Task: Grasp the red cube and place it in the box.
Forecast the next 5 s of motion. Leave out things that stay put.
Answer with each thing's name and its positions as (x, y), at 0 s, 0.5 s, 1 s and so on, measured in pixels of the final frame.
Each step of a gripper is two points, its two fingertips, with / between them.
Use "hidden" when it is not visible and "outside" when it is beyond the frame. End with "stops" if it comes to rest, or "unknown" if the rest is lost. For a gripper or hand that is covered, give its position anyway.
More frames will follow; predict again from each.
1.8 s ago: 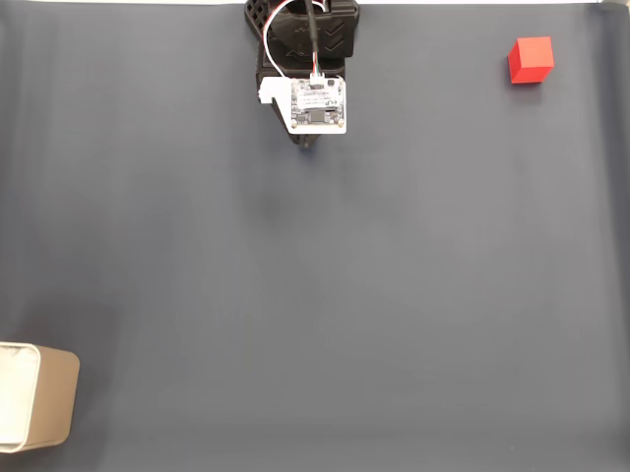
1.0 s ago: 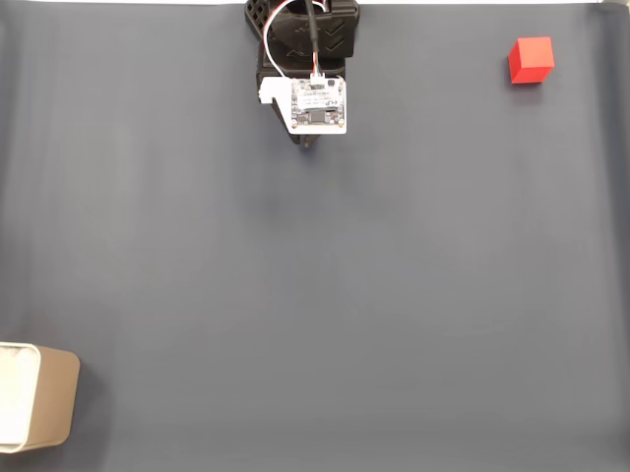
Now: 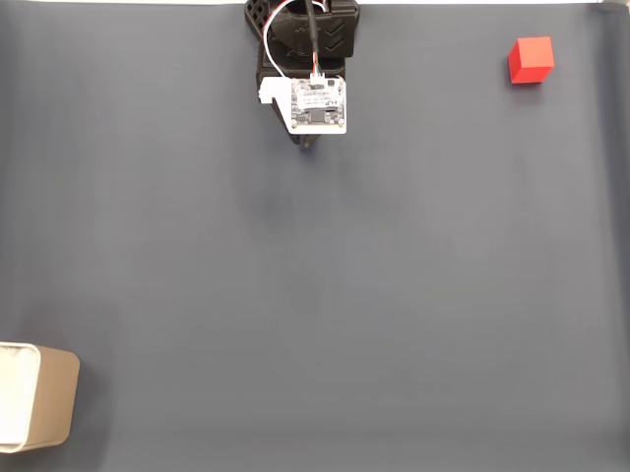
black robot gripper: (297, 143)/(306, 147) (297, 160)/(307, 163) (297, 177)/(307, 180) (296, 195)/(308, 197) (296, 191)/(307, 193) (291, 186)/(306, 188) (284, 179)/(303, 182) (307, 179)/(323, 182) (372, 170)/(384, 169) (445, 137)/(455, 131) (489, 90)/(495, 82)

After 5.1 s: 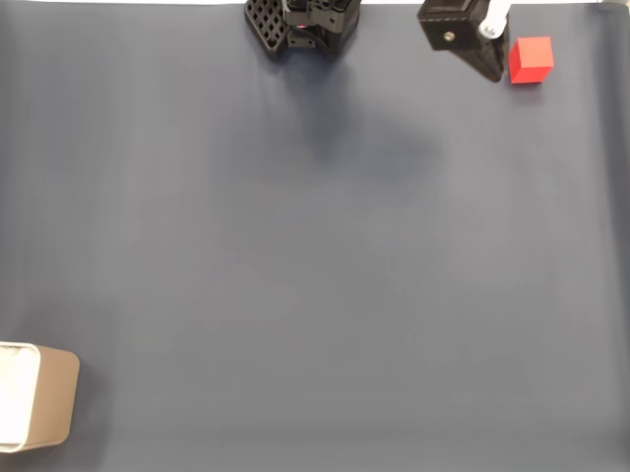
black robot gripper: (496, 81)/(502, 72) (513, 39)/(517, 28) (515, 45)/(519, 19) (517, 51)/(521, 11) (523, 65)/(527, 10) (533, 75)/(536, 14) (543, 76)/(544, 15) (545, 77)/(546, 17) (541, 78)/(542, 19) (539, 78)/(540, 25) (538, 78)/(539, 33)

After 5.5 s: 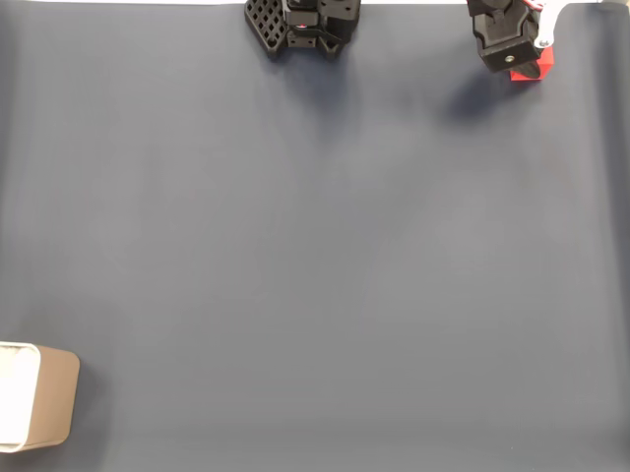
red cube: (531, 57) (528, 57) (526, 56) (523, 86) (521, 135) (519, 185) (409, 252) (271, 323) (134, 394) hidden hidden
black robot gripper: (537, 78)/(537, 41) (534, 77)/(535, 41) (532, 77)/(533, 40) (524, 107)/(535, 70) (514, 159)/(538, 120) (503, 210)/(542, 169) (388, 273)/(434, 248) (248, 338)/(300, 334) (107, 404)/(165, 420) outside outside

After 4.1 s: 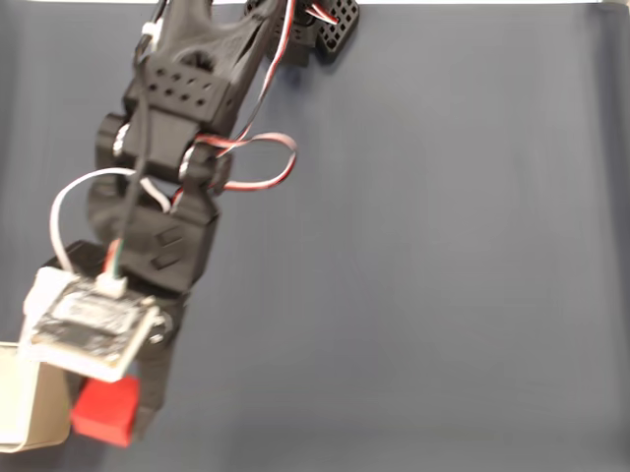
red cube: (106, 408) hidden hidden hidden hidden hidden hidden (13, 383) stops
black robot gripper: (79, 417)/(138, 438) outside outside outside outside outside outside (0, 393)/(36, 447) (0, 396)/(39, 449) (0, 396)/(13, 442) (75, 356)/(84, 389)

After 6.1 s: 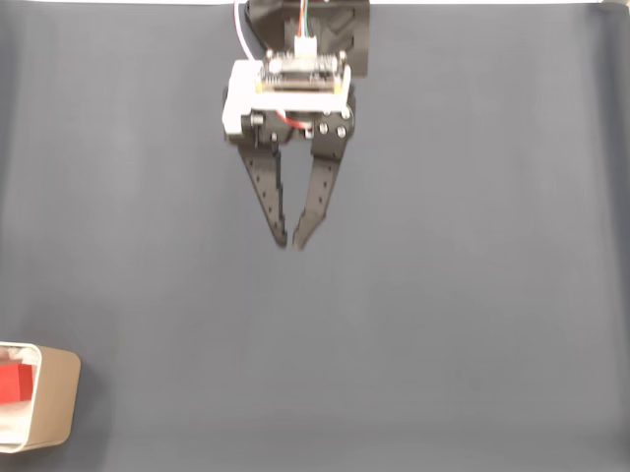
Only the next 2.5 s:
black robot gripper: (282, 247)/(298, 249) (291, 213)/(304, 216) (299, 179)/(310, 182) (302, 161)/(312, 165) (301, 154)/(311, 158) (301, 146)/(310, 150)

